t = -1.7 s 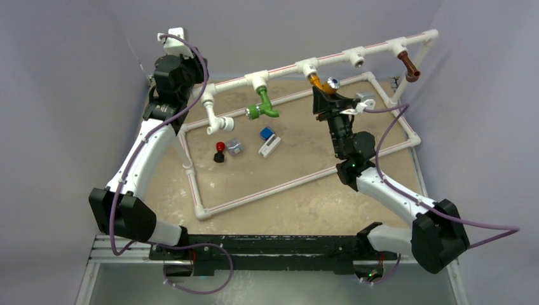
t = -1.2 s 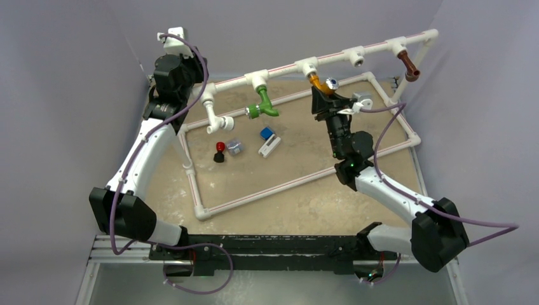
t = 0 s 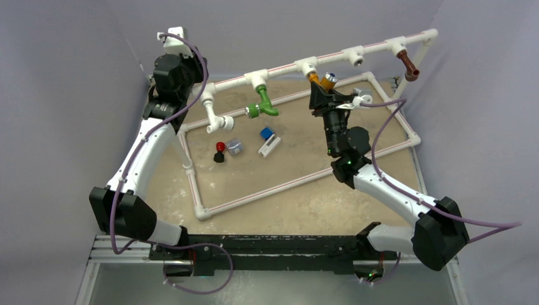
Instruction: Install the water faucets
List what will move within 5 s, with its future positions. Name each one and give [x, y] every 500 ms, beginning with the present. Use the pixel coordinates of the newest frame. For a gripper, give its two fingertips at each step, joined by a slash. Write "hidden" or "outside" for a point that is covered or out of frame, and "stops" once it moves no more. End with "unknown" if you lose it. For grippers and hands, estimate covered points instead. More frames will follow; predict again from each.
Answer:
robot's right gripper: [312, 81]/[319, 81] [313, 81]/[317, 83] [315, 82]/[316, 86] [315, 81]/[313, 86] [315, 82]/[313, 87] [308, 83]/[304, 96] [317, 86]/[313, 100] [327, 107]/[335, 118] [329, 117]/[356, 109] [334, 118]/[355, 101] [330, 105]/[343, 90]

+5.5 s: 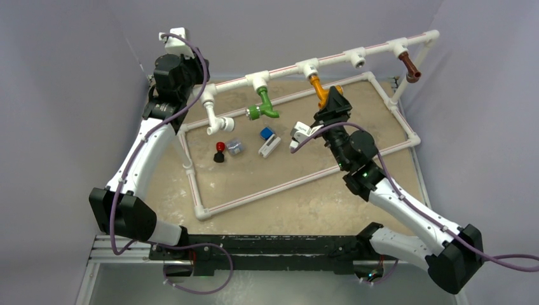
robot's right gripper: [324, 98]/[330, 87] [323, 91]/[326, 87] [318, 94]/[324, 90] [314, 93]/[320, 93] [315, 94]/[316, 97] [316, 93]/[315, 98] [318, 101]/[319, 113] [331, 102]/[356, 97] [327, 109]/[349, 87] [319, 111]/[331, 89] [315, 97]/[321, 81]

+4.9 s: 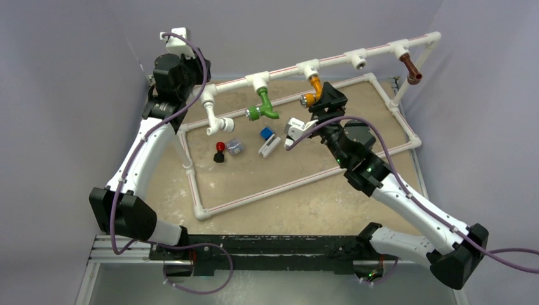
orange faucet: [316, 95] [315, 93] [317, 93] [322, 94] [325, 101] stops
robot's right gripper: [316, 101]/[324, 83] [317, 91]/[318, 88] [313, 96]/[320, 92] [312, 95]/[319, 94] [319, 99]/[319, 102] [320, 100]/[317, 104] [318, 105]/[312, 118] [326, 120]/[336, 126] [323, 125]/[350, 111] [331, 123]/[351, 104] [324, 111]/[336, 94]

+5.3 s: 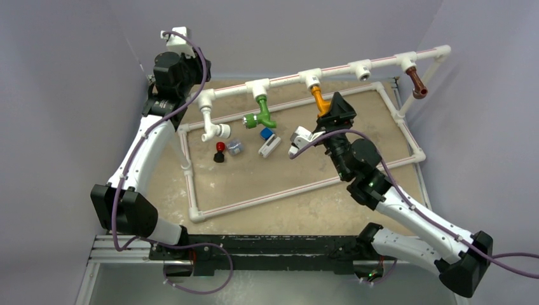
orange faucet: [326, 104] [324, 104] [323, 105] [319, 107] stops
robot's right gripper: [325, 106]/[335, 92] [326, 102]/[330, 95] [319, 105]/[328, 99] [309, 107]/[318, 106] [309, 105]/[310, 109] [312, 103]/[308, 108] [315, 109]/[307, 121] [323, 119]/[326, 129] [333, 114]/[357, 111] [318, 122]/[341, 102] [315, 120]/[333, 99]

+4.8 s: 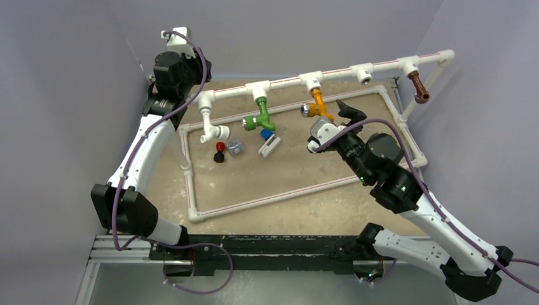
robot's left gripper: [201, 64]/[210, 64] [201, 64]/[210, 64] [201, 64]/[210, 64] [200, 65]/[210, 64] [200, 65]/[209, 65] [197, 63]/[206, 62] [189, 63]/[199, 62] stops
robot's right gripper: [317, 121]/[337, 99] [313, 114]/[329, 96] [315, 105]/[319, 102] [312, 107]/[320, 105] [314, 106]/[318, 108] [311, 101]/[310, 104] [307, 98]/[306, 102] [296, 116]/[297, 127] [314, 116]/[330, 119] [320, 123]/[350, 105] [324, 119]/[339, 99]

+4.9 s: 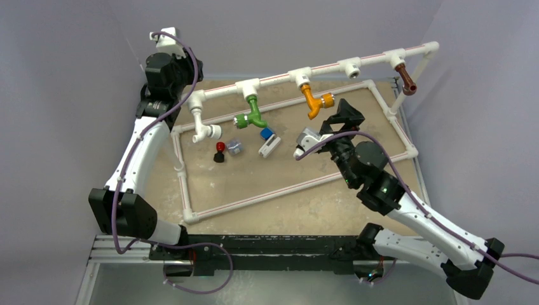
orange faucet: [316, 101] [316, 101] [316, 101] [313, 103] [310, 105] [306, 108] stops
robot's right gripper: [325, 119]/[340, 99] [317, 109]/[325, 93] [316, 102]/[317, 100] [312, 106]/[316, 103] [303, 108]/[308, 108] [304, 109]/[305, 111] [304, 107]/[303, 111] [304, 110]/[298, 121] [320, 120]/[322, 131] [330, 115]/[352, 110] [314, 127]/[330, 107]

